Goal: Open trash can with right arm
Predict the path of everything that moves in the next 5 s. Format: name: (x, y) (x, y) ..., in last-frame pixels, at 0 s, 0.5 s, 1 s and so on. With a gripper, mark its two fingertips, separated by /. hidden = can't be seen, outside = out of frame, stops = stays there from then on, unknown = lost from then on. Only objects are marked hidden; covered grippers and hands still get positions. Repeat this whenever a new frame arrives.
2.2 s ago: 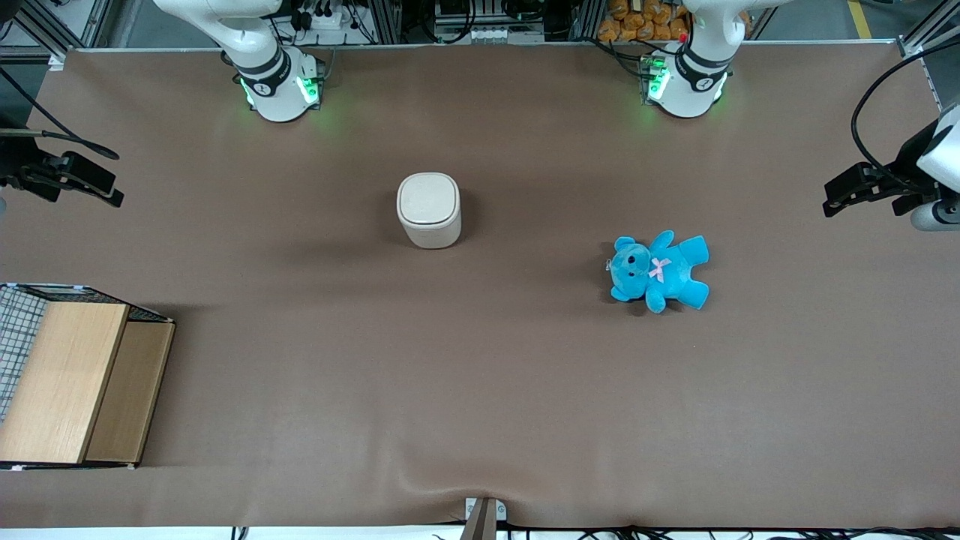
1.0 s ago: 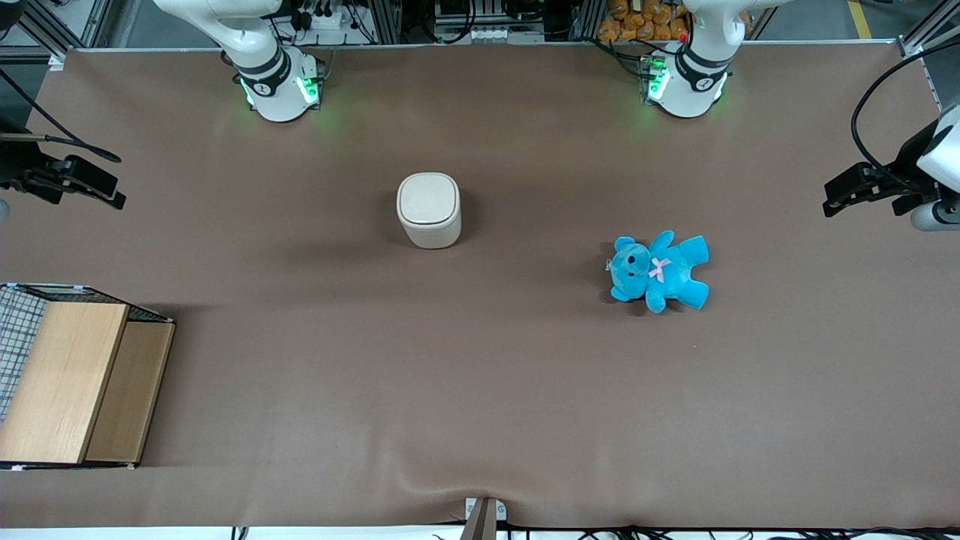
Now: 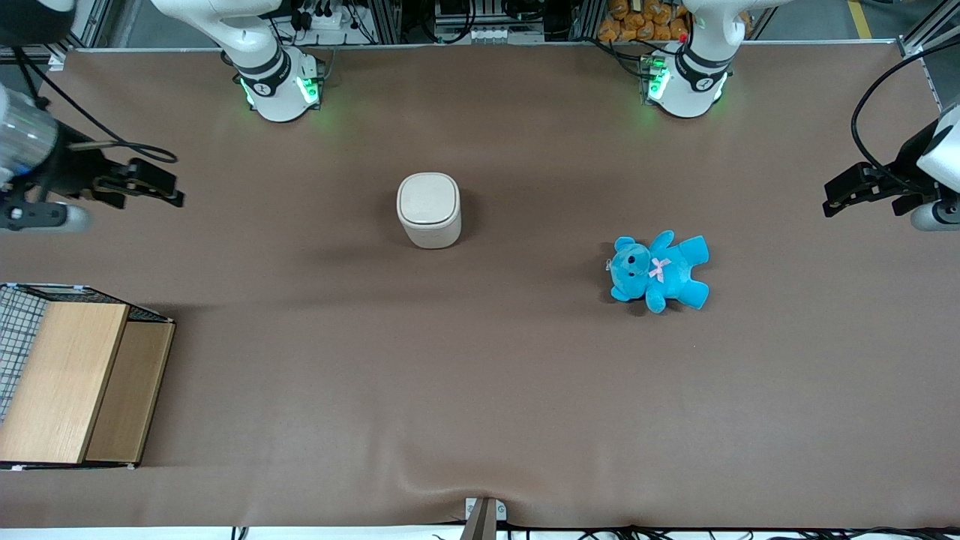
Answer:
gripper: (125, 203)/(179, 201) (214, 224)/(268, 218) (300, 241)/(349, 232) (367, 235)/(400, 229) (391, 224)/(393, 224) (400, 208)/(401, 208) (410, 196)/(410, 196) stops

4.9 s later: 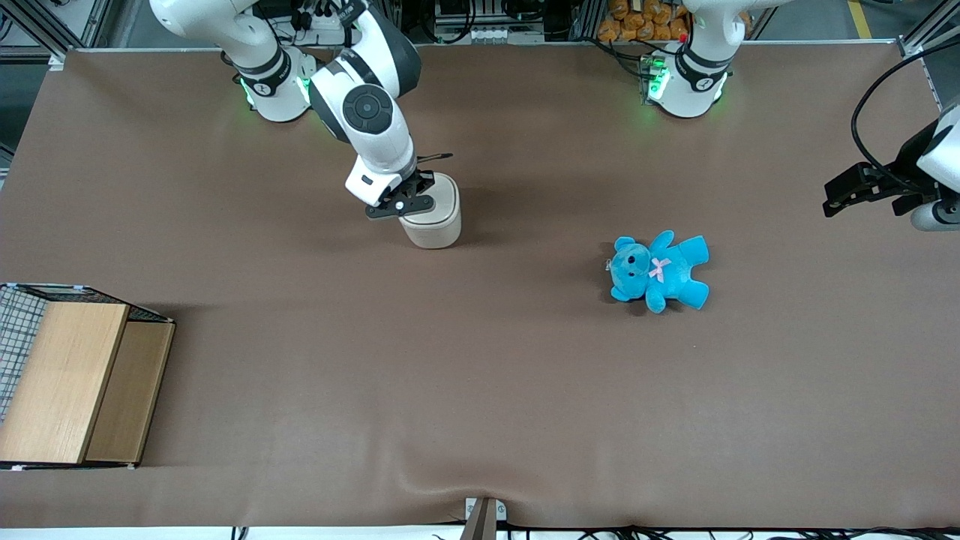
gripper: (408, 198)/(409, 198) (412, 184)/(412, 184) (389, 177)/(417, 176) (308, 195)/(360, 201) (203, 208)/(253, 220) (71, 173)/(124, 186) (58, 139)/(114, 151) (59, 141)/(115, 153) (56, 161)/(110, 173) (43, 172)/(102, 176) (42, 173)/(101, 177)

